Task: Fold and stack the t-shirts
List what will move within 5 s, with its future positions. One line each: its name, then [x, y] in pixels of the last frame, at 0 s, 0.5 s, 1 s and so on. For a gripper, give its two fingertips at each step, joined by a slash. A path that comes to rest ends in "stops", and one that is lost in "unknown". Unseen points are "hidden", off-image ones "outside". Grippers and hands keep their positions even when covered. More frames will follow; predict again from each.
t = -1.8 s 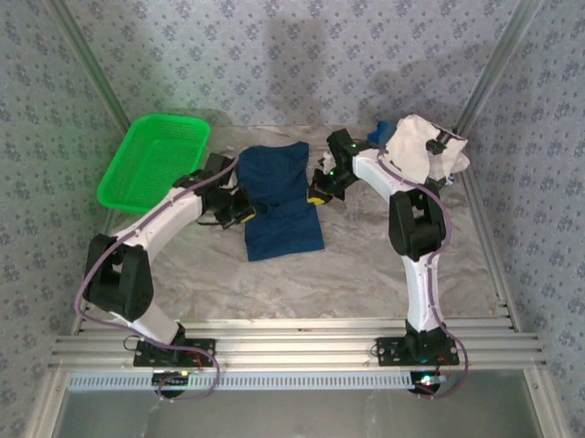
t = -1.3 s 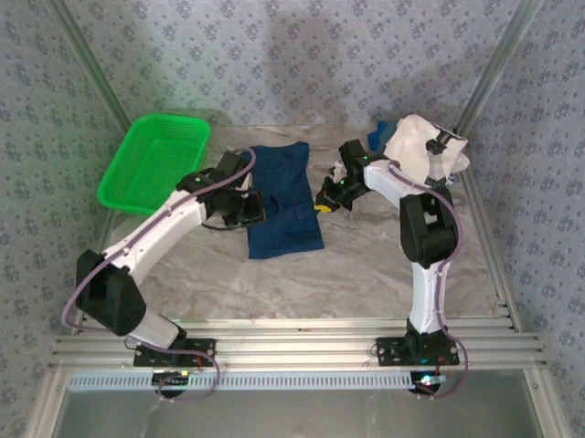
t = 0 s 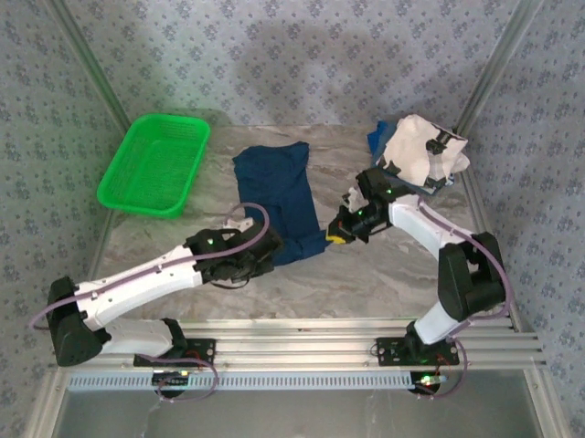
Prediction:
navy blue t-shirt with cartoon print: [278, 204] [282, 221] [286, 232] [284, 223] [280, 207] [280, 203] [280, 199] [280, 198] stops
robot's left gripper: [260, 262]/[260, 262] [267, 271]/[267, 271] [269, 319]/[269, 319] [271, 298]/[271, 298] [251, 253]/[251, 253] [250, 219]/[250, 219] [248, 209]/[248, 209] [239, 203]/[252, 197] [242, 178]/[260, 169] [258, 220]/[260, 219] [252, 182]/[261, 178]
robot's right gripper: [328, 238]/[328, 238] [332, 249]/[332, 249] [346, 300]/[347, 300] [334, 266]/[334, 266] [316, 221]/[316, 221] [313, 191]/[313, 192] [311, 186]/[312, 186] [302, 172]/[309, 178] [323, 171]/[331, 178] [304, 201]/[304, 202] [298, 171]/[301, 175]

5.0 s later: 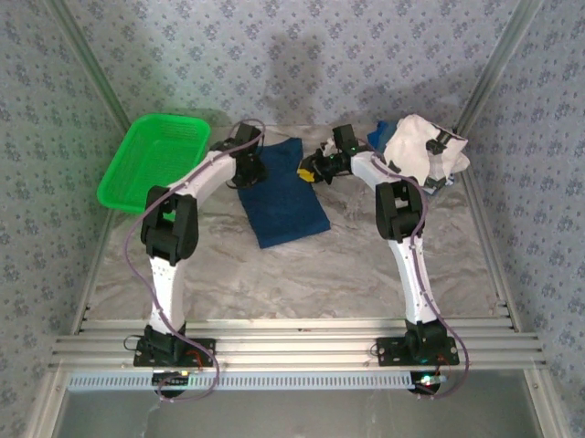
navy blue t-shirt with cartoon print: [279, 193] [279, 193] [279, 193] [279, 193] [277, 193] [285, 229] [287, 231] [284, 225] stops
robot's left gripper: [252, 183]/[261, 179] [256, 218]/[275, 208] [262, 258]/[276, 244] [261, 254]/[272, 240] [266, 237]/[266, 237] [267, 268]/[267, 268] [254, 252]/[254, 252] [249, 214]/[249, 214] [250, 200]/[258, 193] [233, 188]/[253, 170] [246, 218]/[263, 202]
robot's right gripper: [298, 171]/[301, 175] [327, 189]/[338, 200] [324, 217]/[335, 226] [318, 221]/[330, 230] [321, 226]/[322, 228] [329, 266]/[330, 266] [325, 242]/[325, 243] [321, 205]/[321, 205] [321, 199]/[327, 203] [326, 212]/[343, 223] [304, 208]/[320, 217]

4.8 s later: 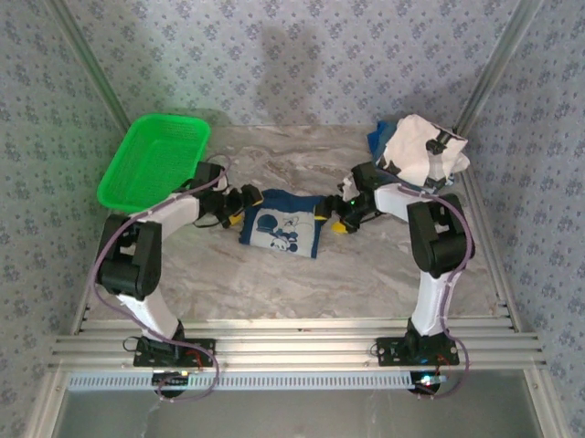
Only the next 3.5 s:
navy blue t-shirt with cartoon print: [282, 223] [278, 221] [280, 212] [335, 159] [358, 141] [381, 146] [403, 152] [421, 156]
robot's left gripper: [242, 216]/[260, 201] [248, 216]/[263, 200] [223, 196]/[241, 178] [190, 160]/[216, 146] [185, 176]/[213, 162] [180, 181]/[209, 168] [168, 199]/[199, 185] [156, 238]/[187, 225]
robot's right gripper: [315, 218]/[331, 228] [294, 208]/[308, 214] [300, 195]/[302, 196] [339, 141]/[341, 141] [367, 124]/[369, 124] [436, 123]/[438, 125] [445, 152]/[470, 173] [394, 219]/[426, 225]

